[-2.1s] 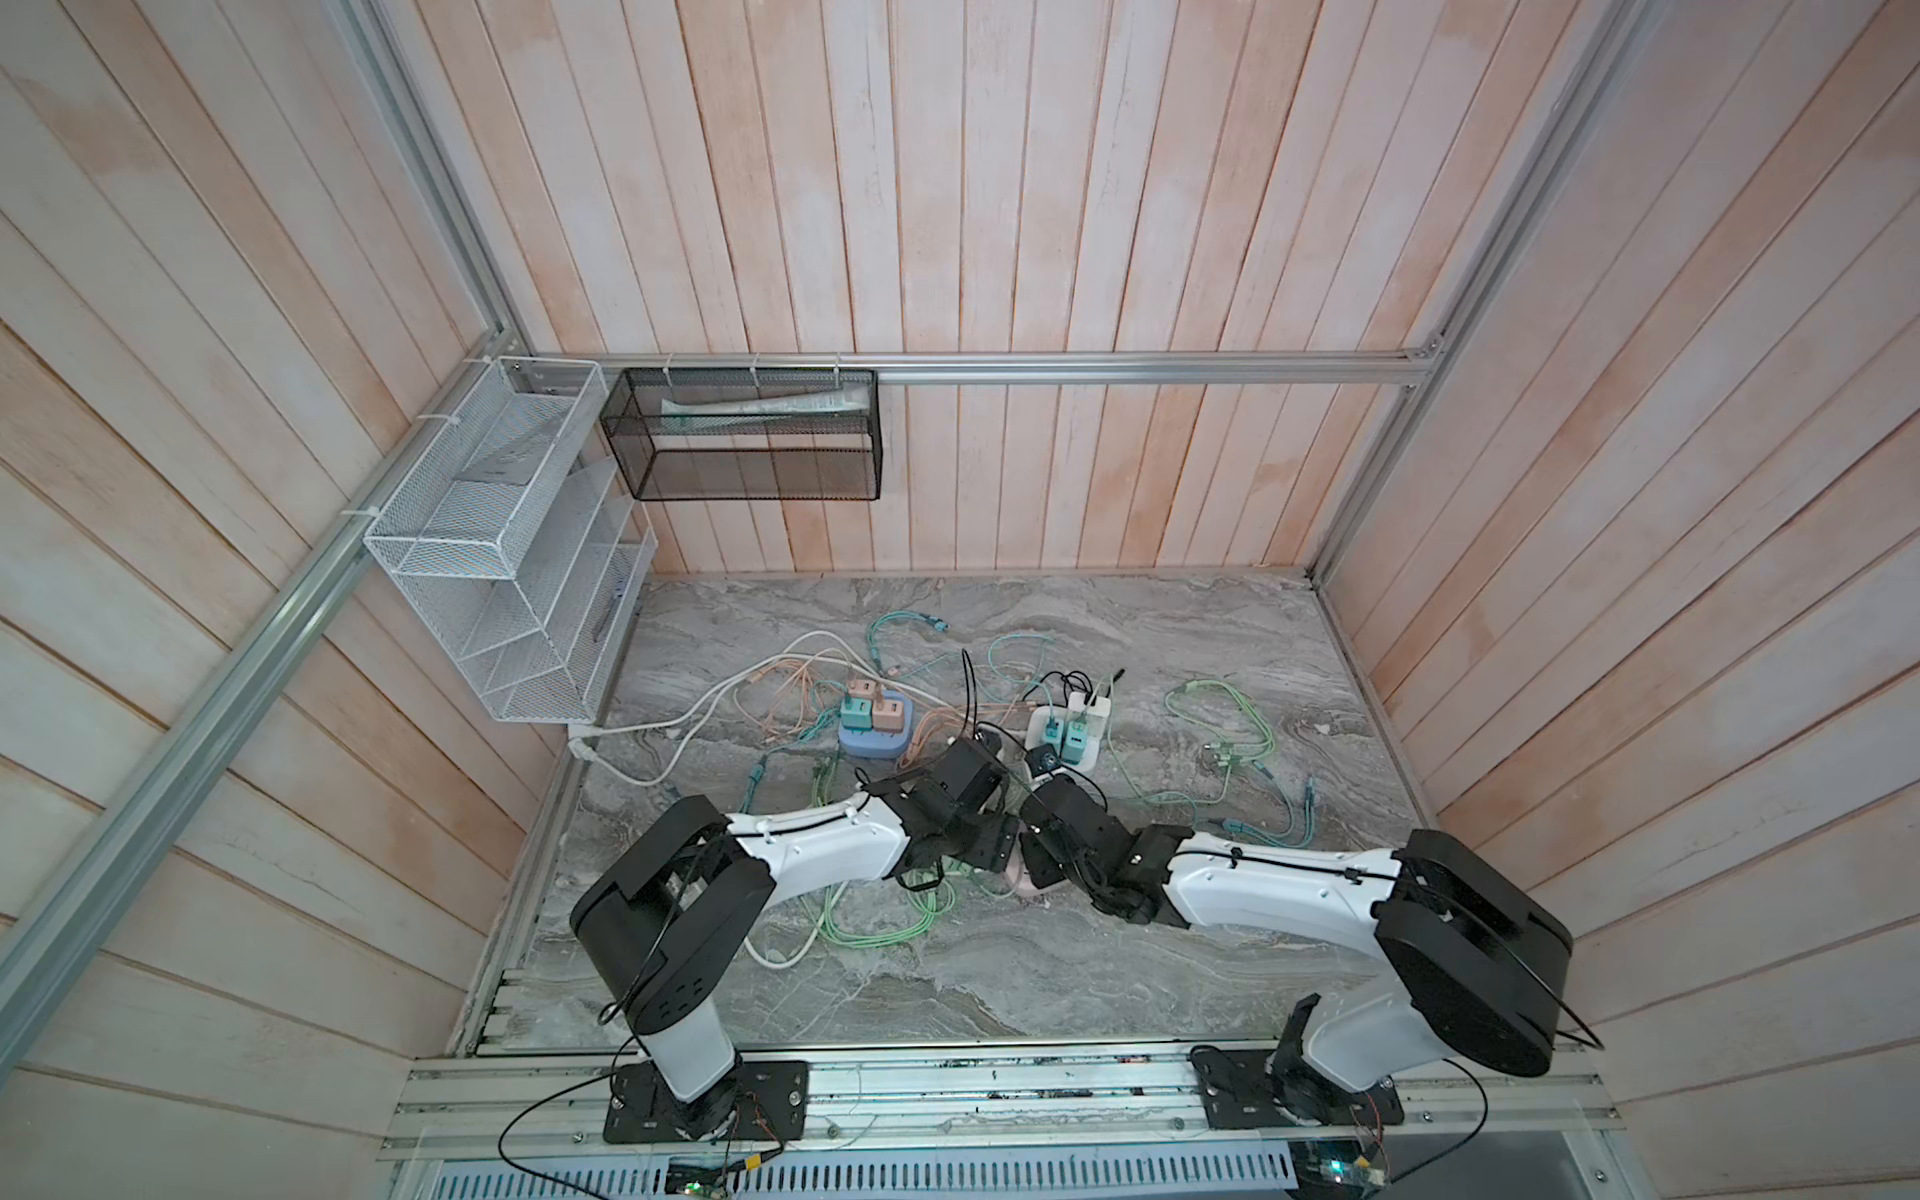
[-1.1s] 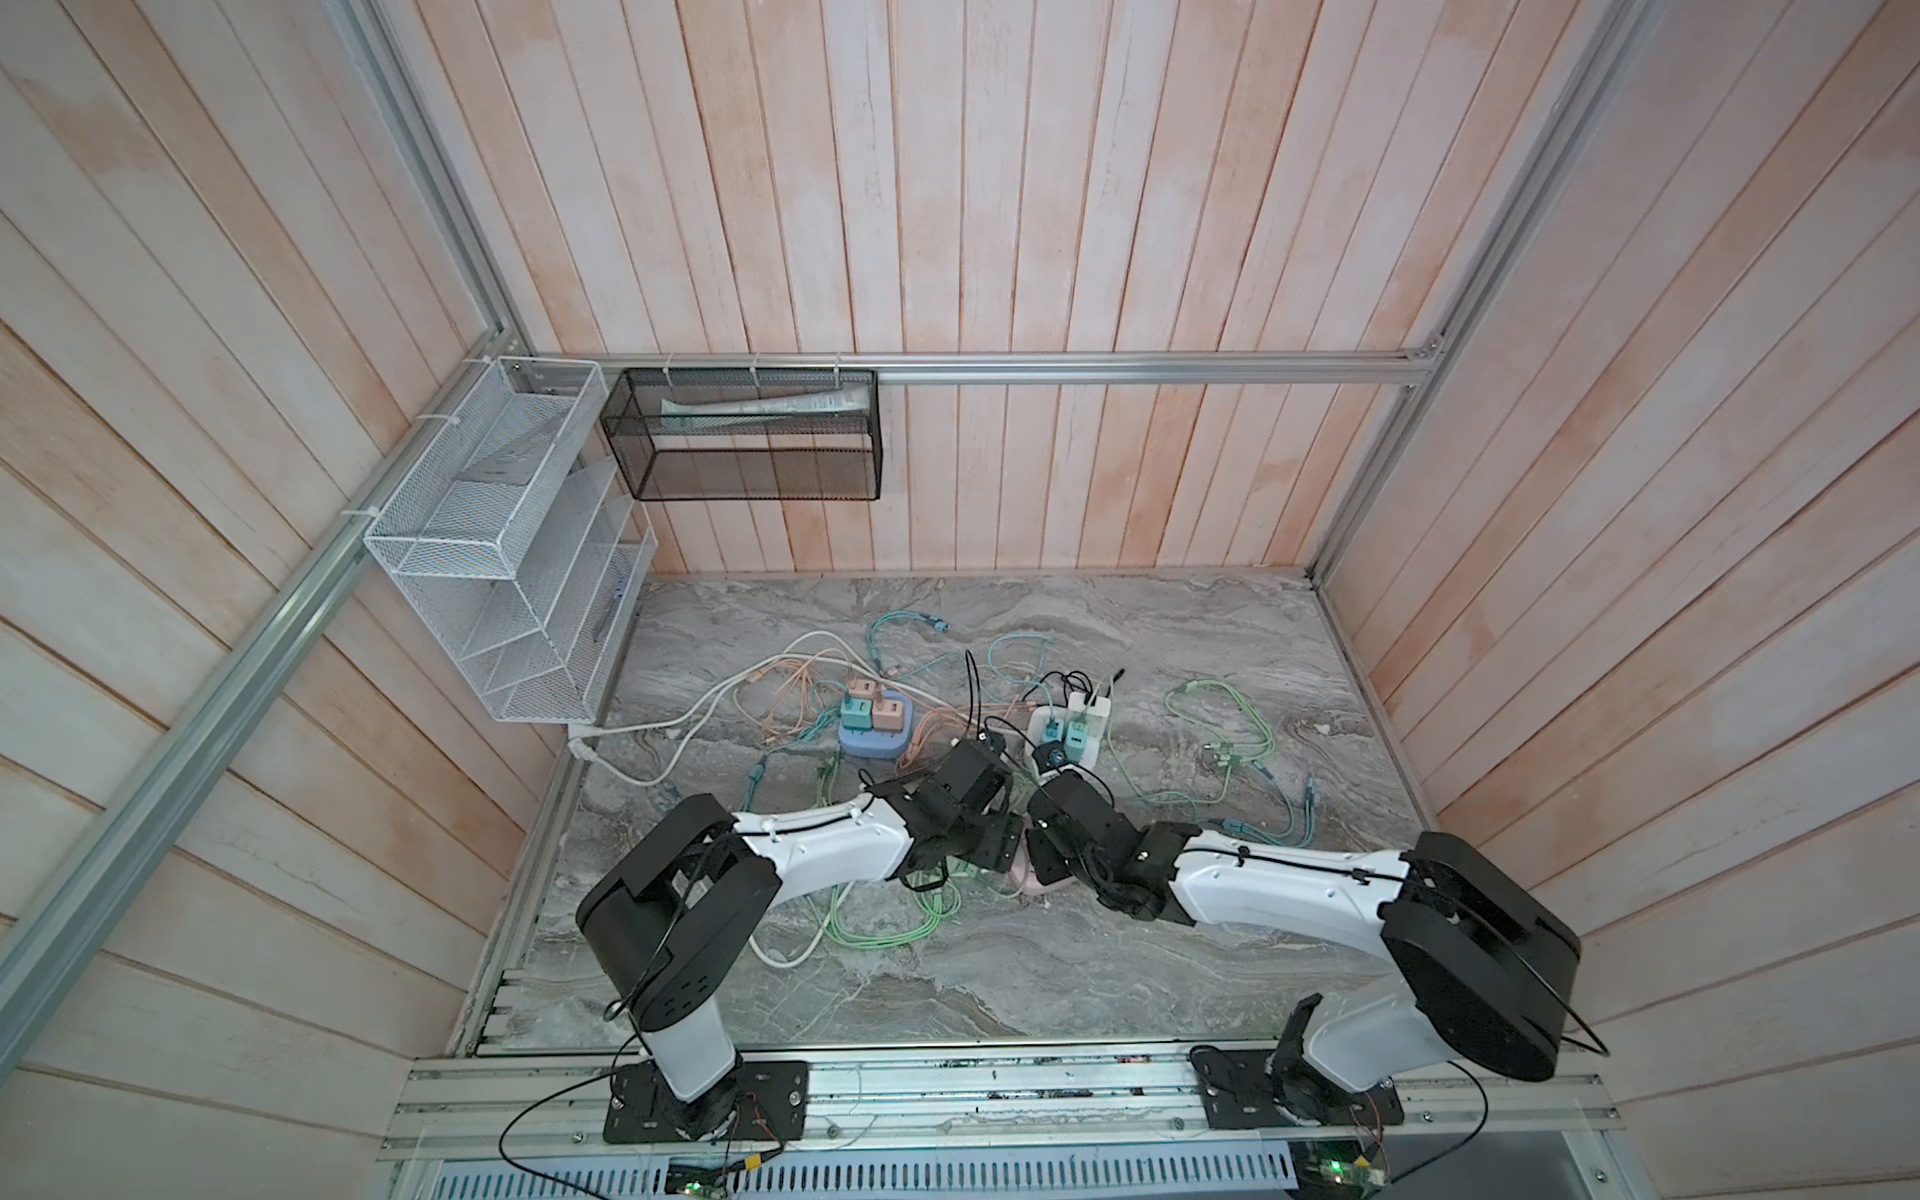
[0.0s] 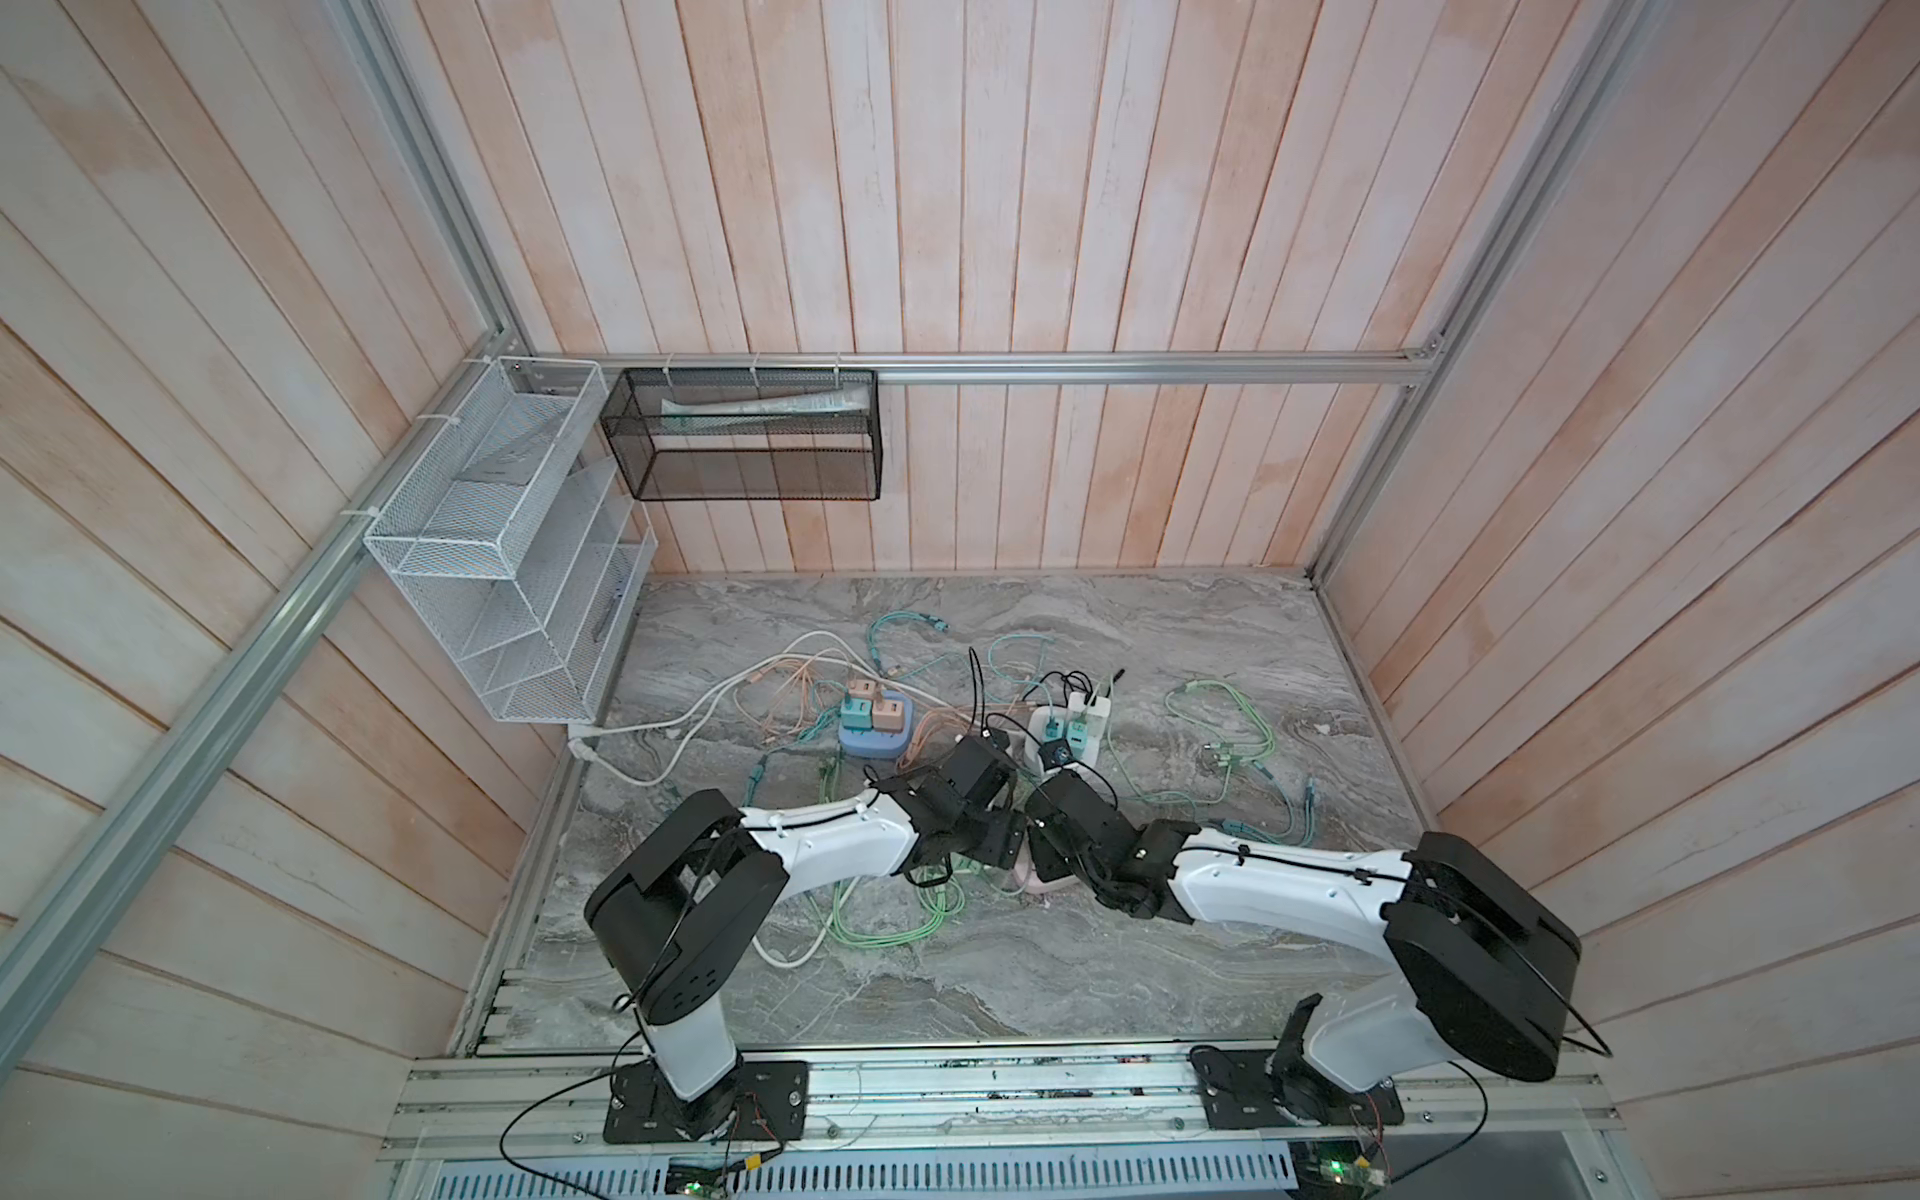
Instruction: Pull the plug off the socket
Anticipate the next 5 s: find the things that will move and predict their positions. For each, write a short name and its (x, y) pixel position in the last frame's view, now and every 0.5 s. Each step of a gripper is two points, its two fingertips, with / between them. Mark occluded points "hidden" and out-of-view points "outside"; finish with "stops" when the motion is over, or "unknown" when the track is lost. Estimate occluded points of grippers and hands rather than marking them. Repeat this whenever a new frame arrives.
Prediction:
robot's left gripper: (966, 818)/(1020, 838) (968, 818)/(1022, 838) (969, 818)/(1023, 839) (965, 827)/(1018, 851) (958, 832)/(1011, 857) (949, 841)/(1003, 868) (947, 836)/(1001, 864) (936, 813)/(1003, 842) (877, 777)/(949, 788) (798, 753)/(870, 743) (777, 741)/(846, 728)
robot's right gripper: (1040, 822)/(1056, 817) (1040, 816)/(1057, 811) (1057, 823)/(1073, 821) (1084, 827)/(1100, 825) (1103, 839)/(1117, 839) (1114, 843)/(1134, 844) (1122, 829)/(1151, 832) (1100, 817)/(1130, 814) (1064, 814)/(1104, 799) (1009, 786)/(1049, 757) (930, 743)/(958, 707)

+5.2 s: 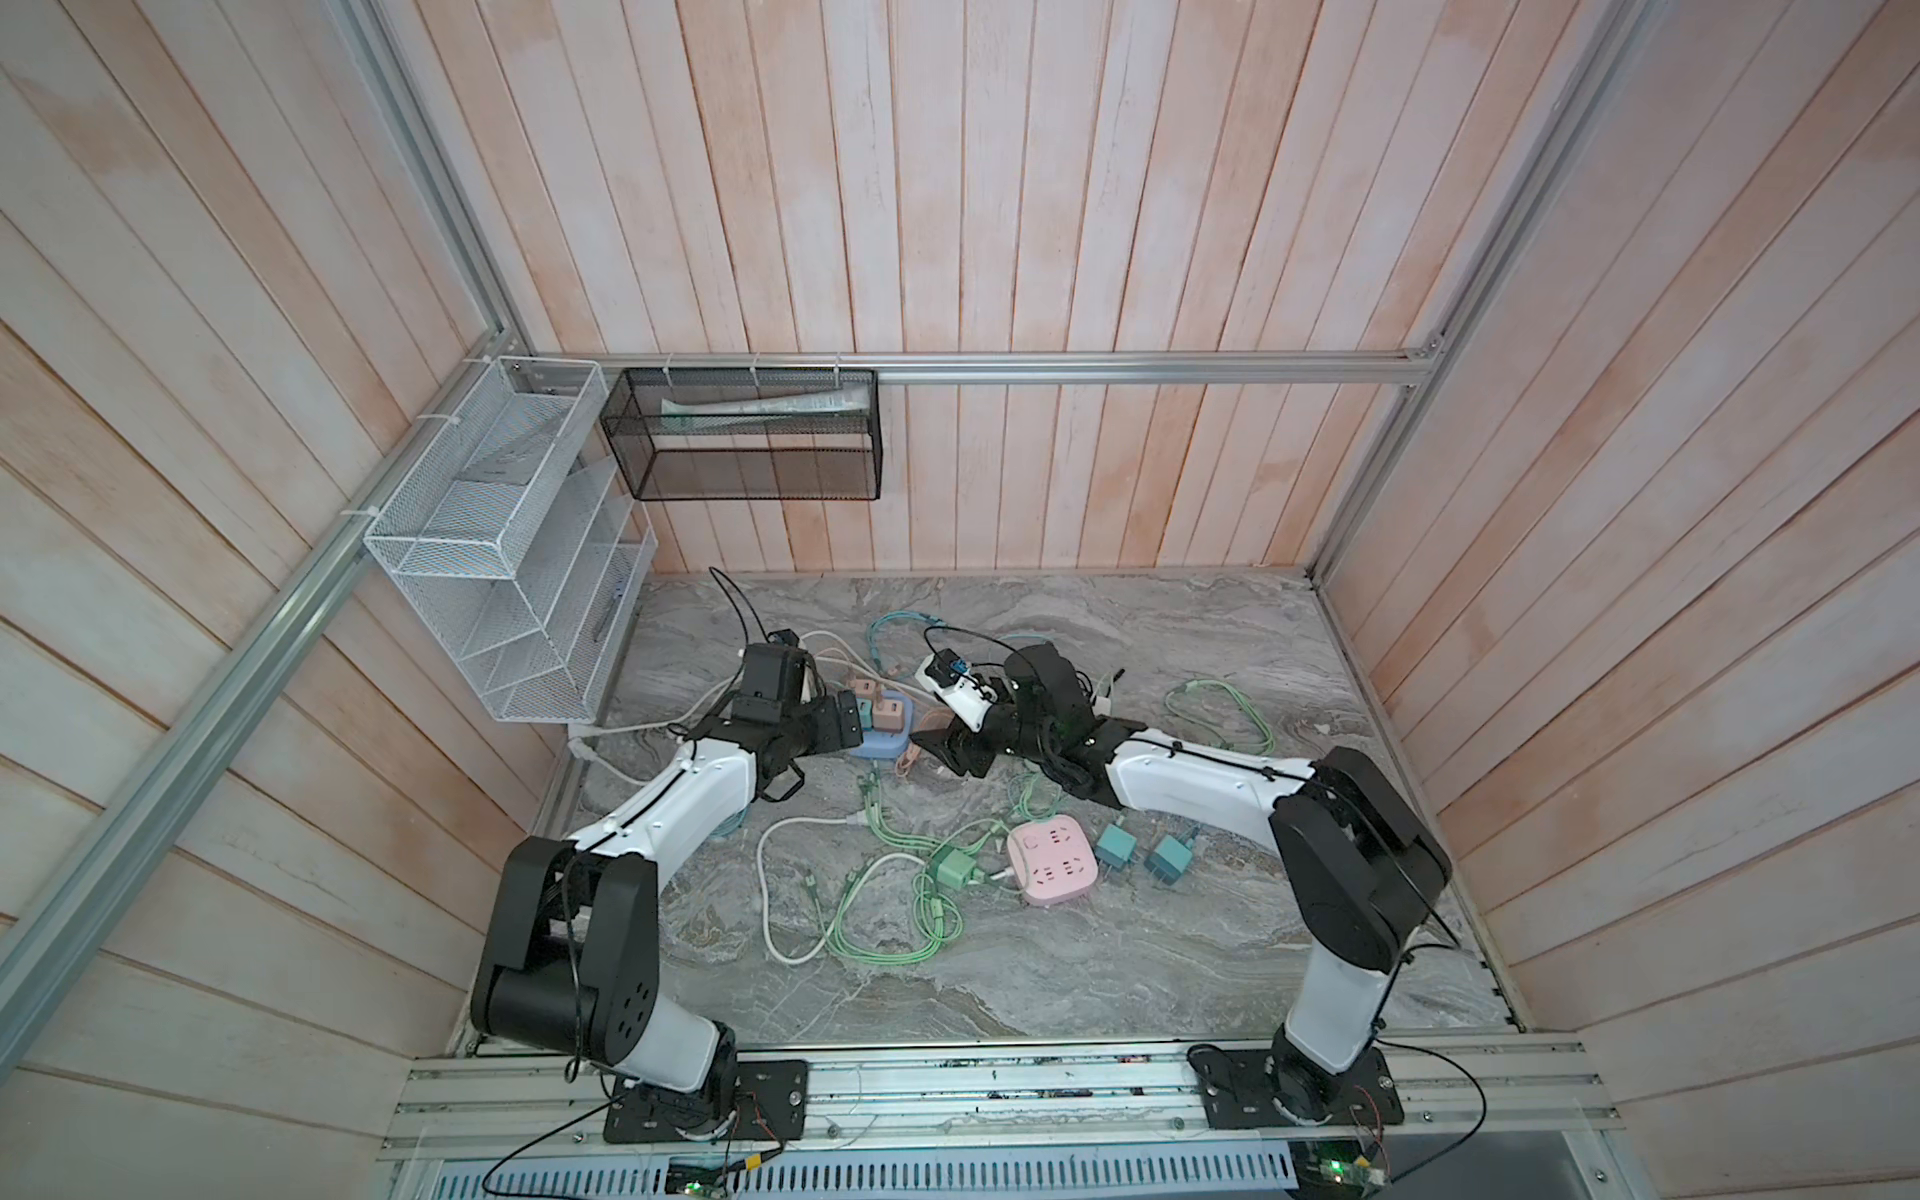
robot's right gripper: (911, 736)/(934, 699) (901, 728)/(915, 693) (885, 725)/(895, 694) (878, 730)/(885, 707) stops

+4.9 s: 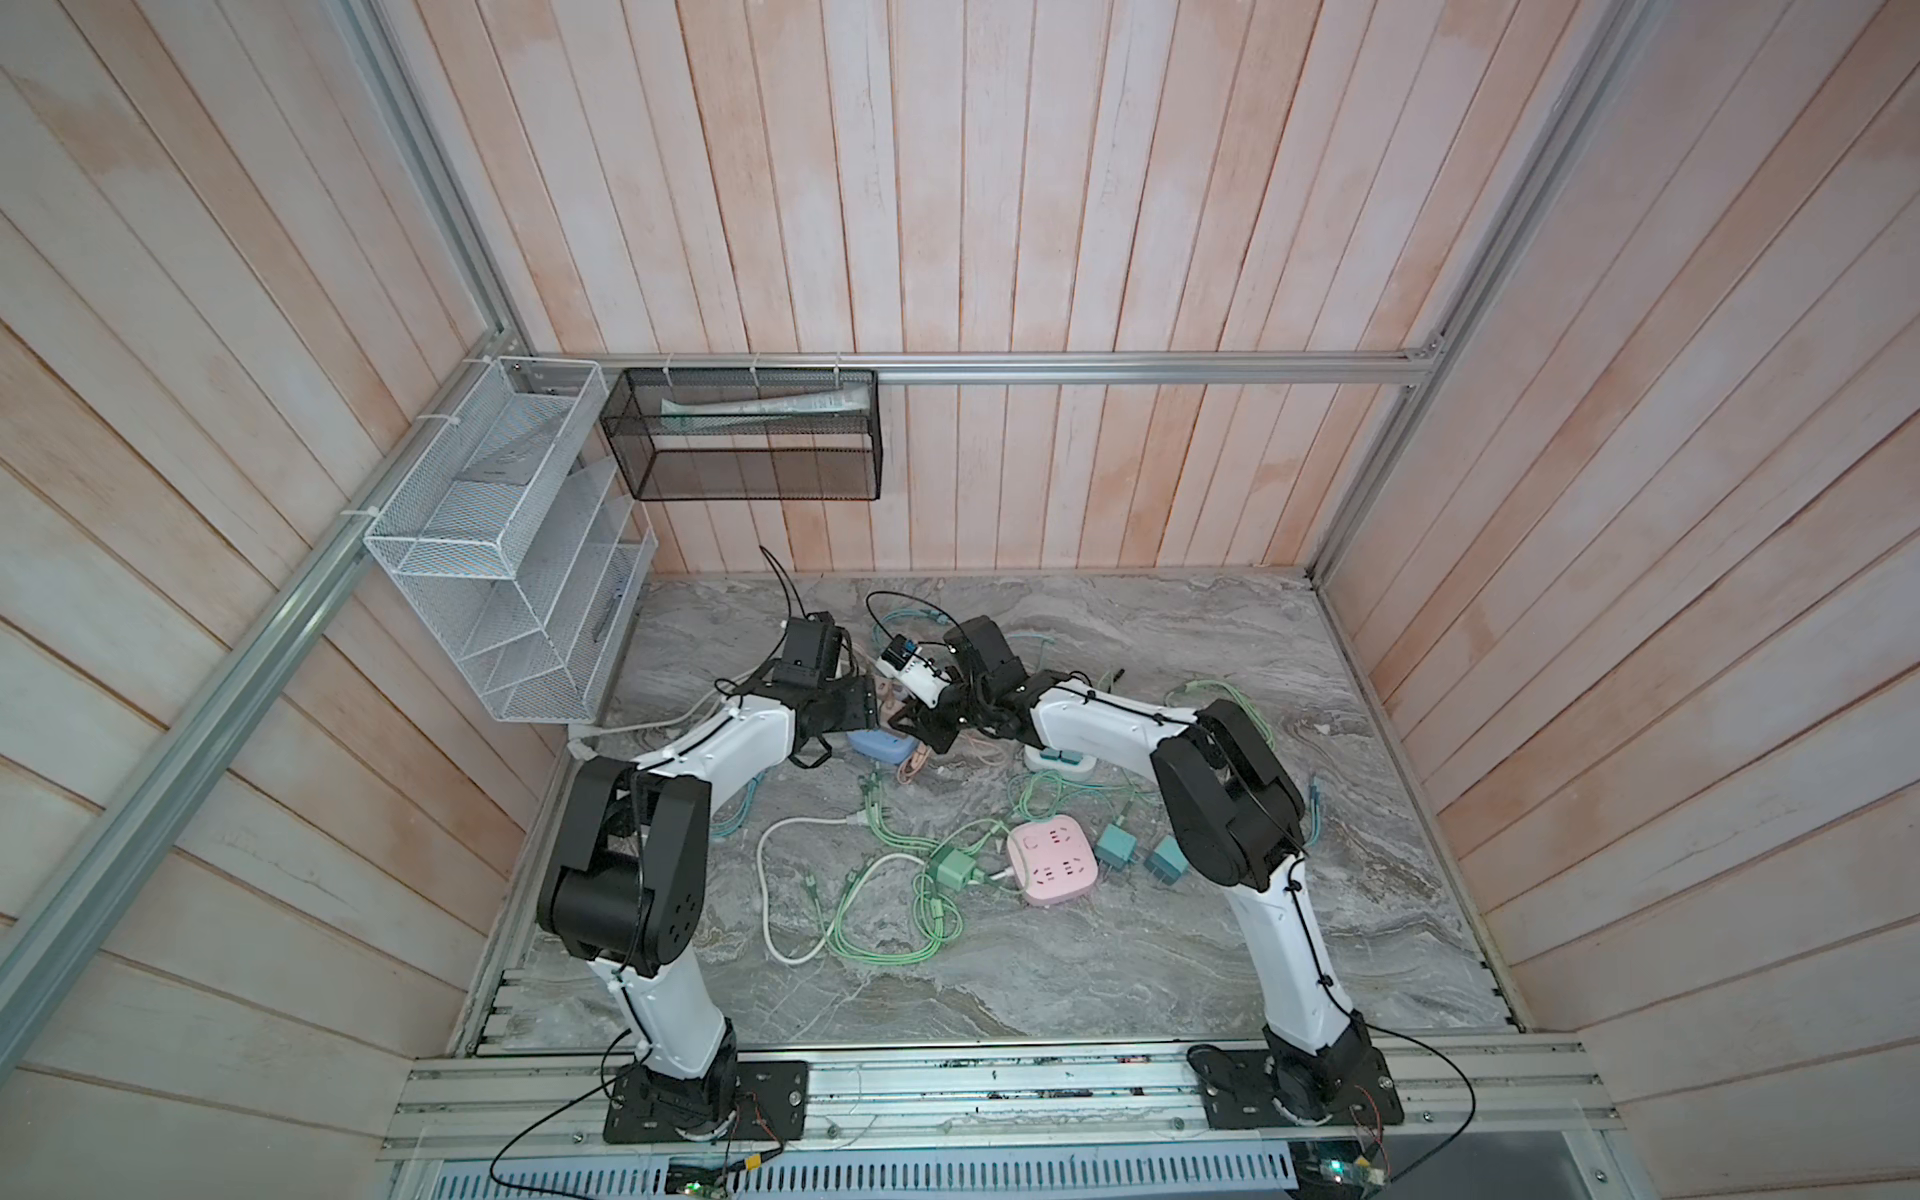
orange plug: (900, 717) (894, 717) (897, 709) (909, 711) (926, 730) (937, 742) stops
robot's right gripper: (888, 722)/(896, 711) (887, 724)/(895, 711) (885, 710)/(893, 697) (903, 718)/(912, 707) (923, 732)/(932, 723) (930, 753)/(940, 745) (934, 749)/(944, 742) (931, 749)/(950, 736) (926, 734)/(968, 709) (929, 716)/(979, 688) (919, 702)/(958, 678)

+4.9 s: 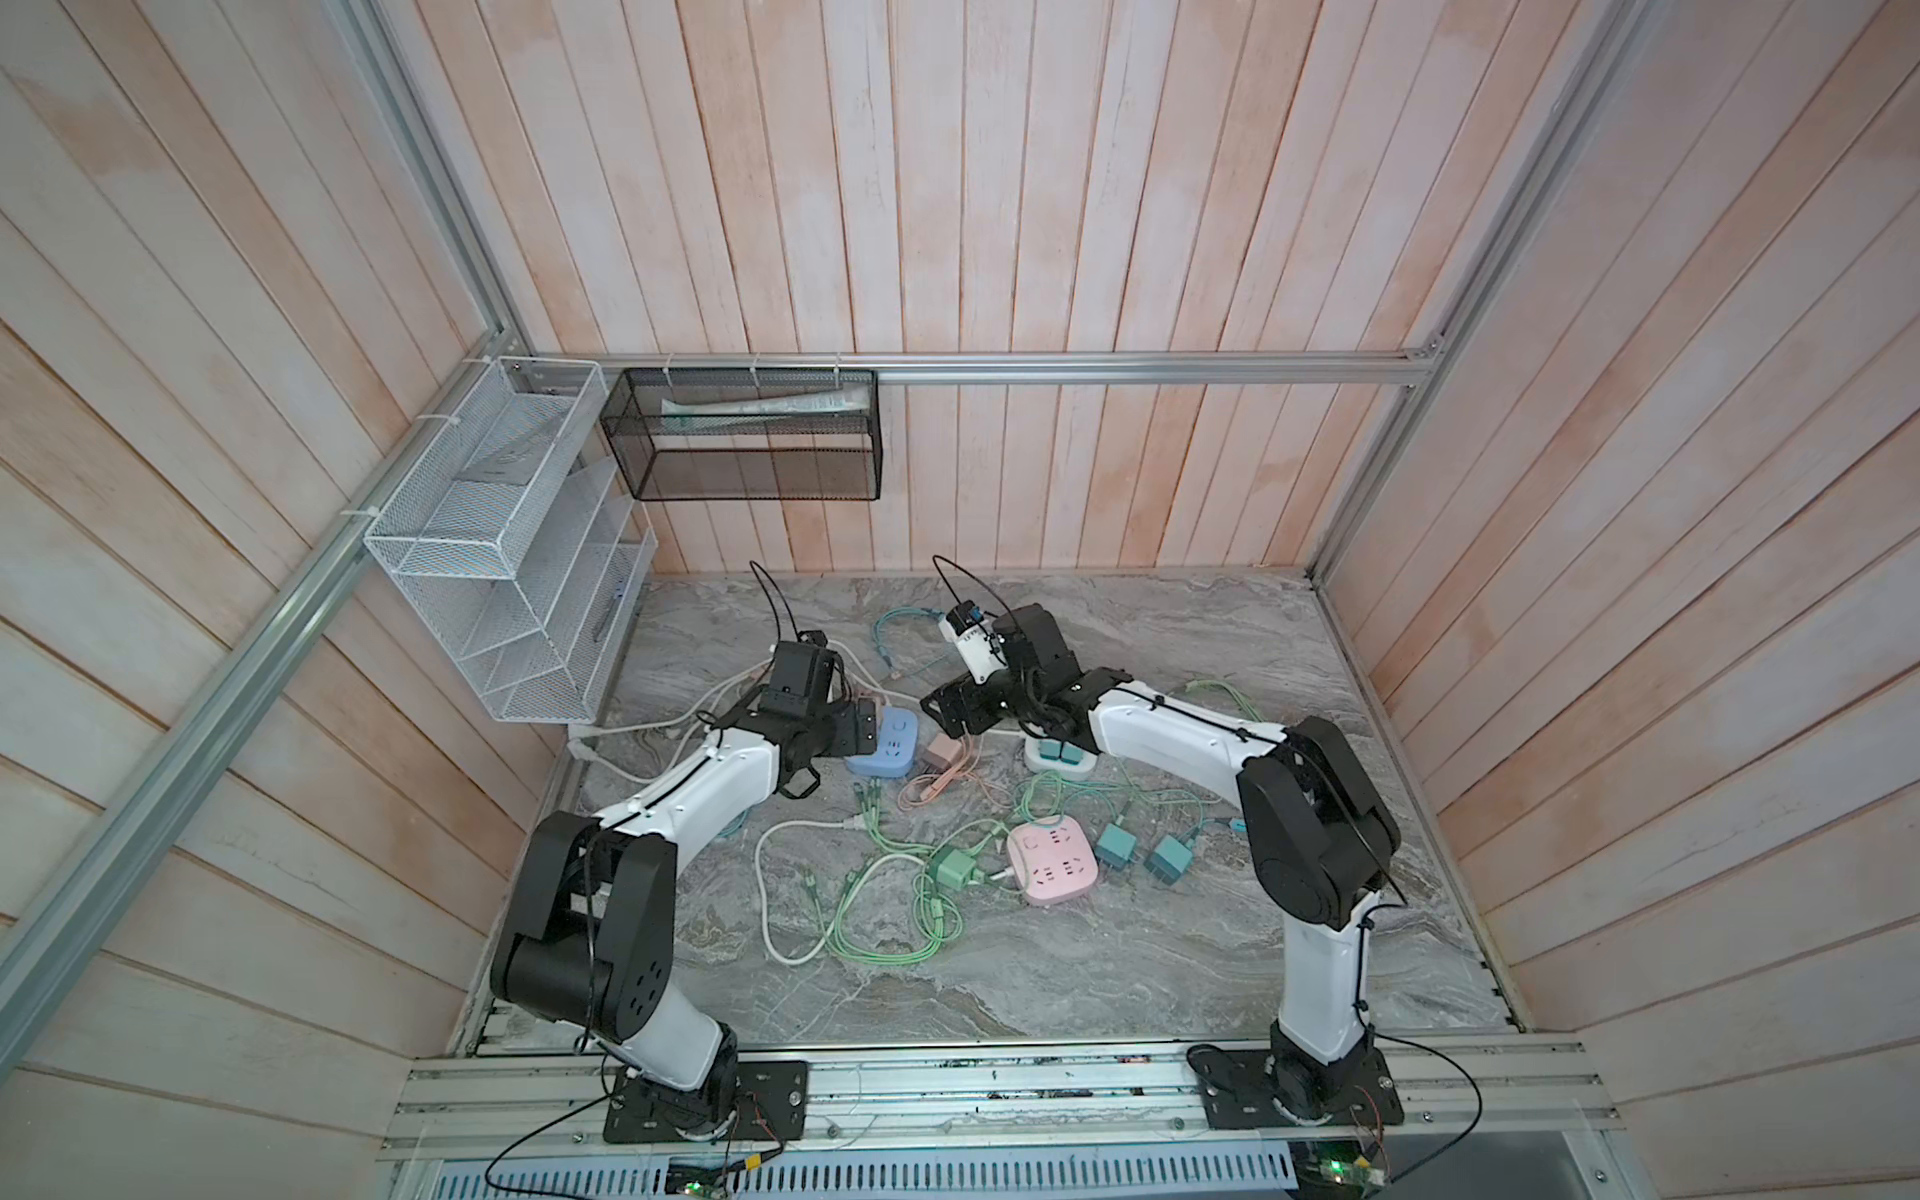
robot's left gripper: (799, 724)/(868, 721) (822, 737)/(885, 739) (832, 742)/(886, 746) (839, 738)/(886, 742) (837, 735)/(885, 739) (845, 724)/(887, 729) (847, 727)/(885, 732) stops
robot's right gripper: (922, 703)/(965, 677) (911, 701)/(928, 691) (899, 713)/(909, 708) (893, 730)/(915, 719) stops

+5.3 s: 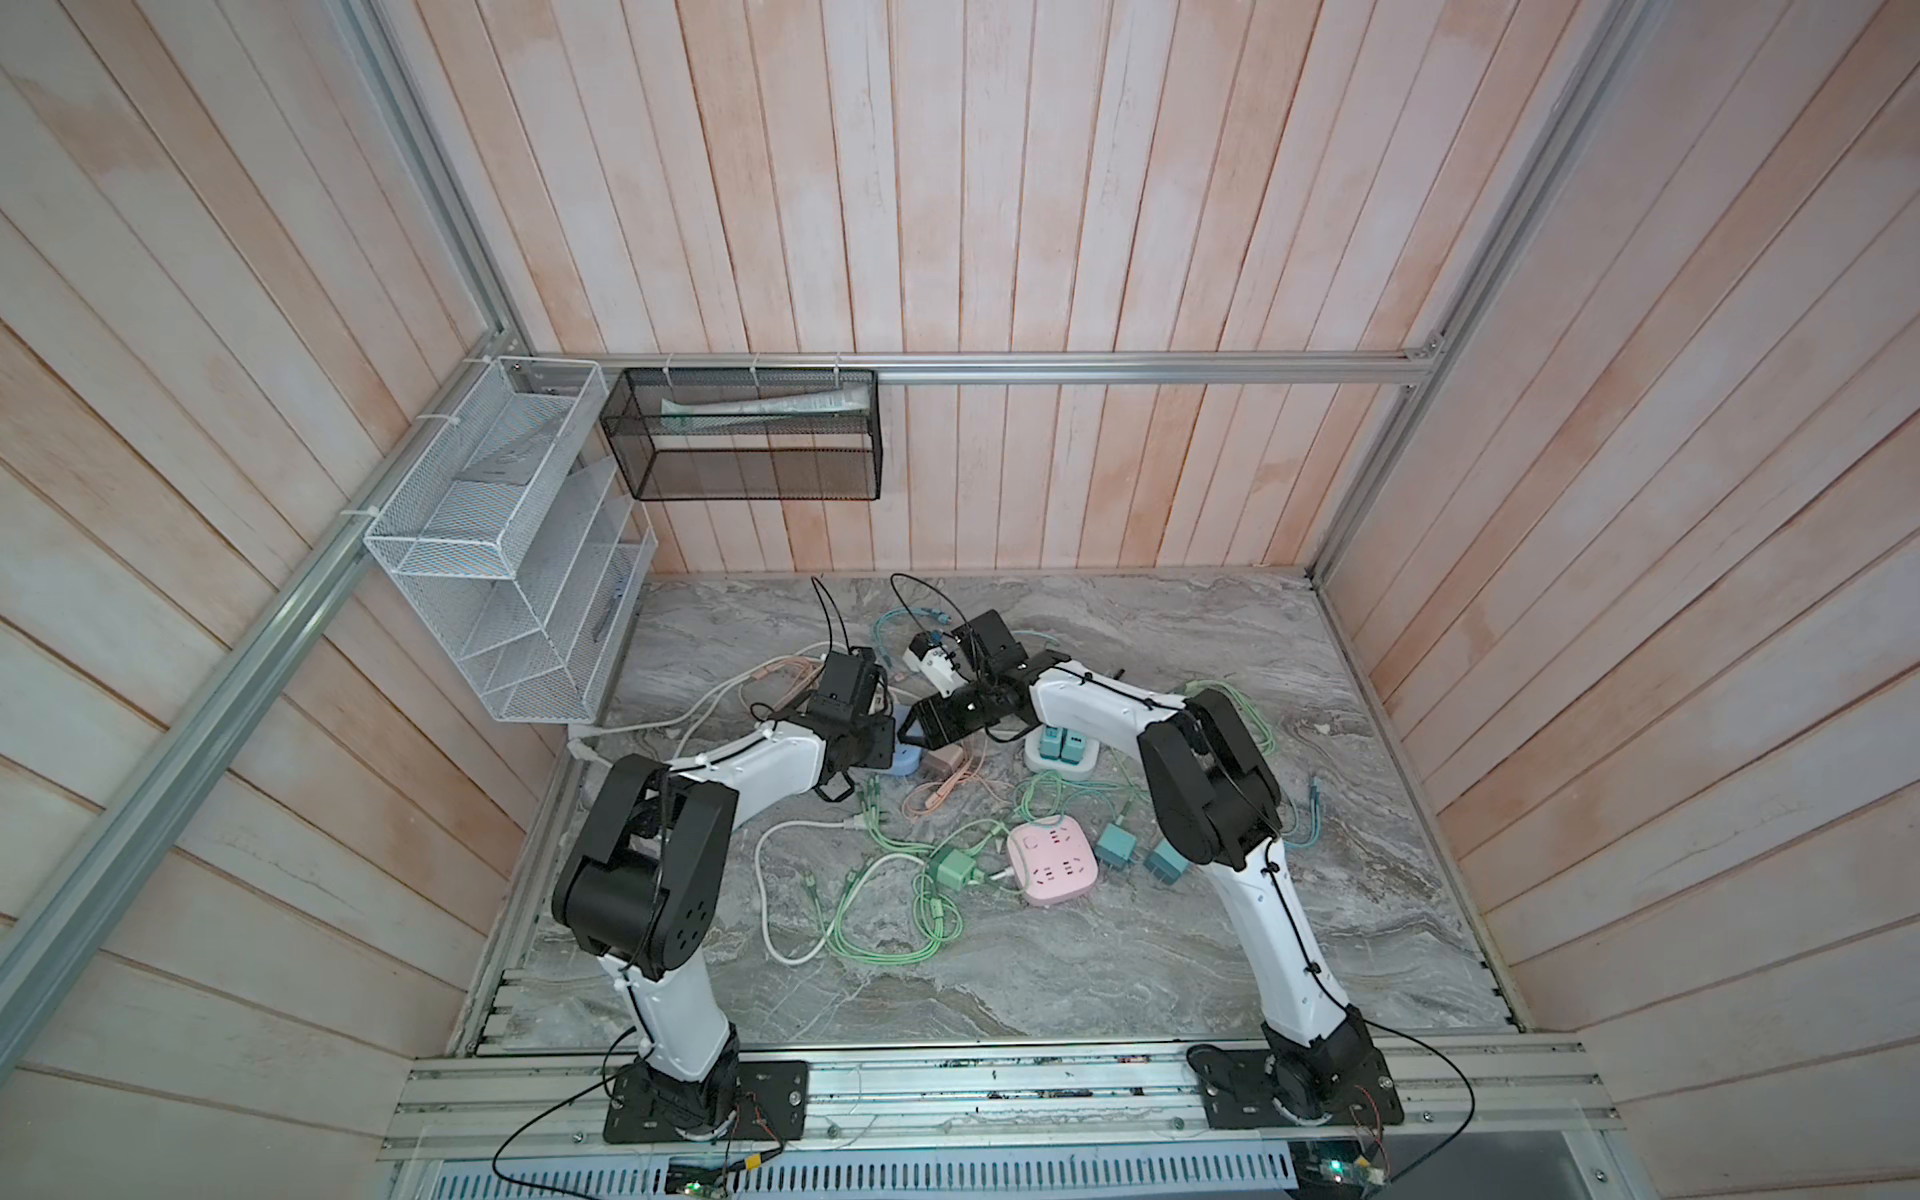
robot's left gripper: (859, 736)/(887, 739) (857, 739)/(885, 741) (854, 745)/(883, 746) (853, 745)/(882, 747) (854, 746)/(883, 748) (853, 747)/(882, 749) (852, 747)/(881, 748) (849, 746)/(878, 748) (852, 738)/(881, 740) (818, 770)/(847, 766) (797, 778)/(825, 769)

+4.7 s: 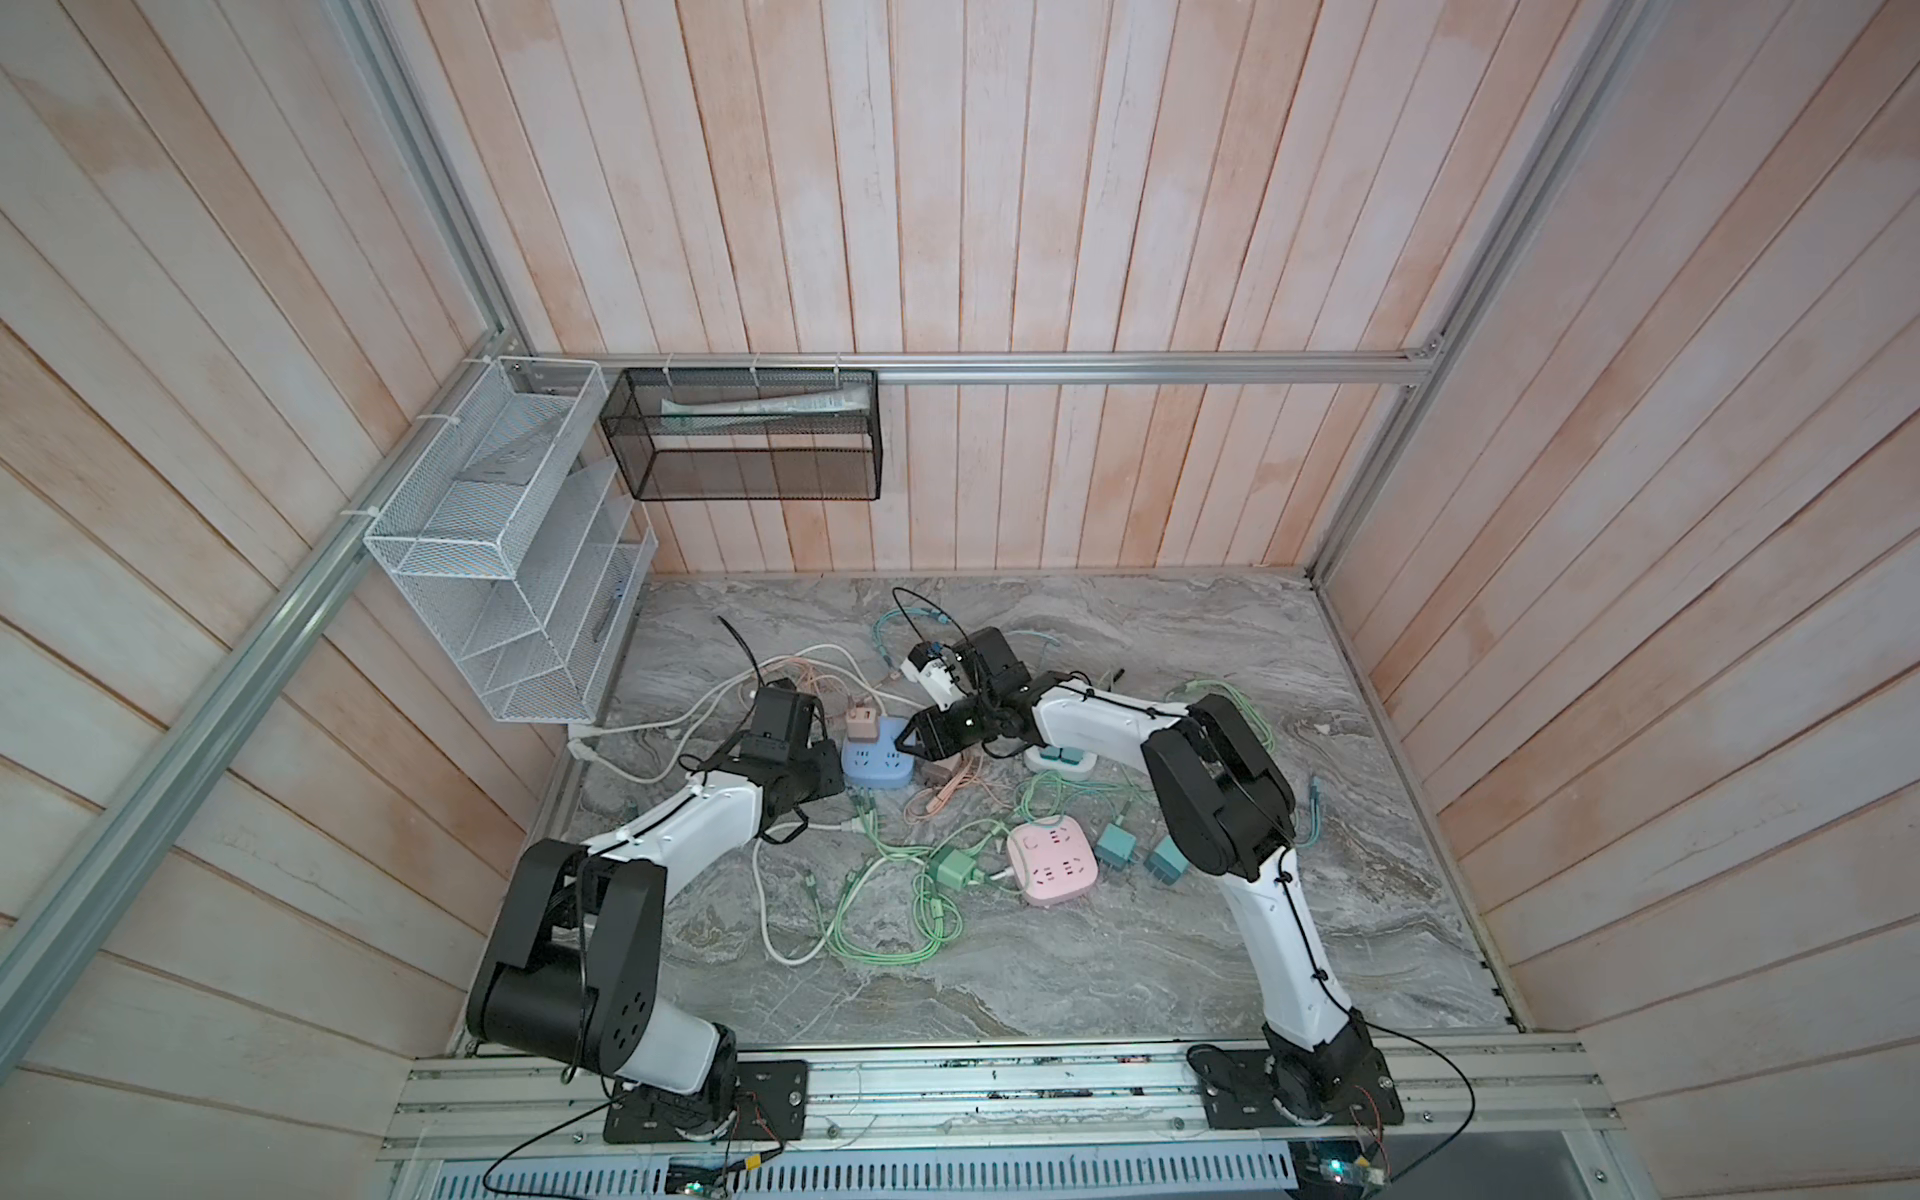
robot's left gripper: (807, 773)/(835, 765) (798, 781)/(826, 772) (794, 790)/(831, 779) (779, 784)/(830, 769) (792, 757)/(814, 751) (770, 808)/(821, 790) (755, 785)/(813, 763) (814, 746)/(873, 738) (830, 731)/(883, 727) (840, 727)/(887, 724) (848, 724)/(881, 723)

